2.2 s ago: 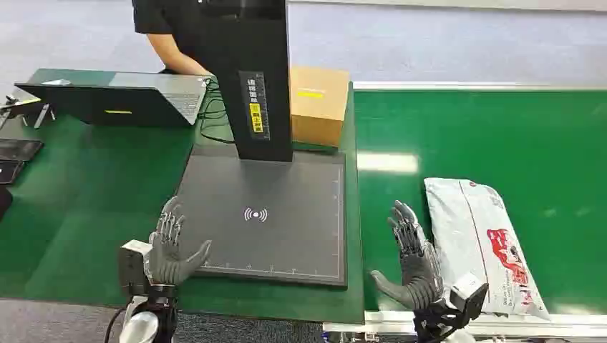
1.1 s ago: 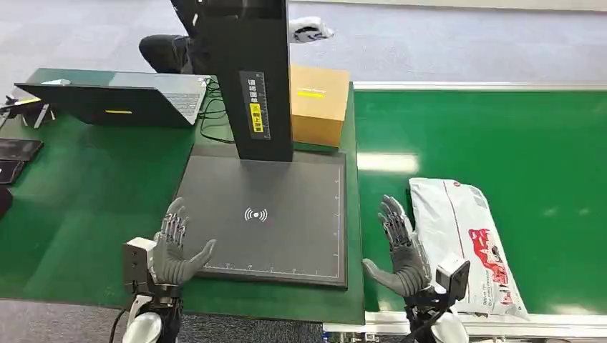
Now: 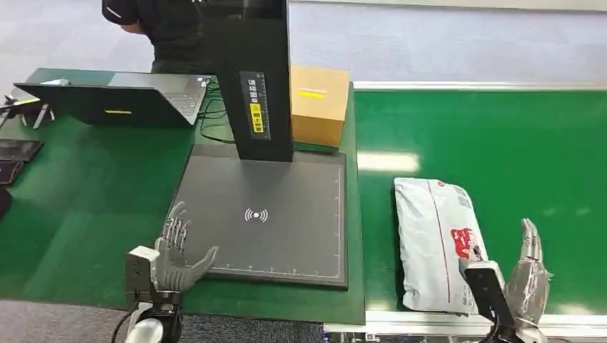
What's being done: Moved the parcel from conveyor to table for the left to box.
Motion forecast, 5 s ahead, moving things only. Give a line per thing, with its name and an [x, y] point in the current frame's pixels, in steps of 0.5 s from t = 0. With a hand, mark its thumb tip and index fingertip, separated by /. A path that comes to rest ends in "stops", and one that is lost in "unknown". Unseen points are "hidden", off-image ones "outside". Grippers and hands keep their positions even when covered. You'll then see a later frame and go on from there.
white plastic parcel with red print: [440, 245] [431, 245] [424, 244] [416, 244] [408, 243] [400, 242] [395, 242] [405, 233] [418, 222] [431, 210] [458, 193]
left robot hand: [217, 247]/[183, 202] [217, 245]/[184, 200] [218, 245]/[184, 201] [218, 244]/[184, 200] [217, 242]/[184, 199] [224, 238]/[192, 197] [228, 240]/[197, 199] [219, 238]/[184, 197] [208, 235]/[167, 194] [196, 232]/[150, 191] [191, 230]/[142, 190]
right robot hand: [474, 250]/[525, 219] [460, 291]/[514, 259] [440, 311]/[482, 279] [436, 291]/[480, 257] [432, 272]/[478, 235] [401, 276]/[437, 238] [389, 280]/[421, 244] [404, 270]/[431, 238] [423, 258]/[446, 230] [443, 245]/[461, 222] [479, 238]/[503, 215]

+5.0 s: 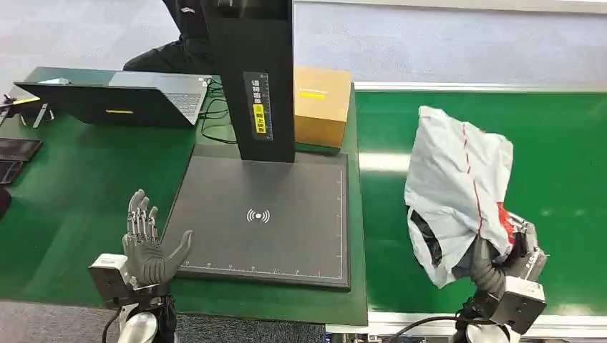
white plastic parcel with red print: [458, 193] [340, 199] [303, 219] [290, 218] [279, 217] [279, 217] [279, 217] [279, 217] [279, 217] [279, 218] [272, 215]
left robot hand: [191, 230]/[142, 190] [191, 228]/[141, 185] [187, 227]/[138, 183] [188, 227]/[139, 185] [190, 228]/[140, 186] [191, 230]/[142, 188] [190, 233]/[142, 190] [205, 244]/[162, 193] [242, 259]/[208, 195] [253, 260]/[243, 208] [252, 255]/[247, 219]
right robot hand: [479, 238]/[503, 215] [391, 217]/[385, 185] [336, 217]/[327, 182] [316, 220]/[314, 170] [302, 223]/[305, 158] [323, 214]/[331, 142] [366, 197]/[398, 124] [436, 194]/[506, 137] [446, 225]/[512, 183] [403, 245]/[446, 200] [389, 257]/[428, 213]

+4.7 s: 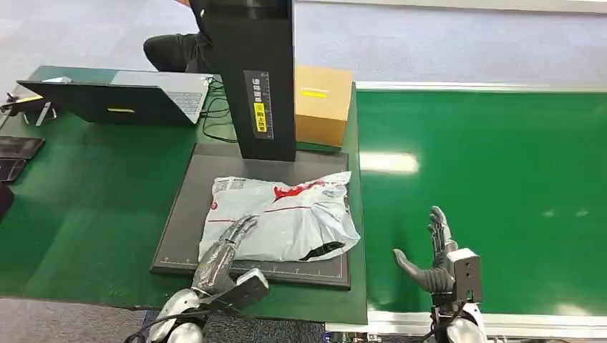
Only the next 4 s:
white plastic parcel with red print: [279, 218] [267, 213] [258, 216] [254, 218] [203, 216] [140, 213] [77, 211] [66, 208] [68, 206]
left robot hand: [252, 258]/[255, 216] [252, 254]/[241, 221] [226, 248]/[211, 228] [221, 248]/[200, 230] [167, 243]/[147, 227] [101, 236]/[84, 223] [34, 229]/[20, 219] [28, 216]/[5, 219] [36, 203]/[2, 220]
right robot hand: [395, 250]/[434, 207] [386, 262]/[423, 218] [388, 263]/[426, 221] [389, 263]/[427, 221] [386, 262]/[424, 220] [383, 261]/[421, 218] stops

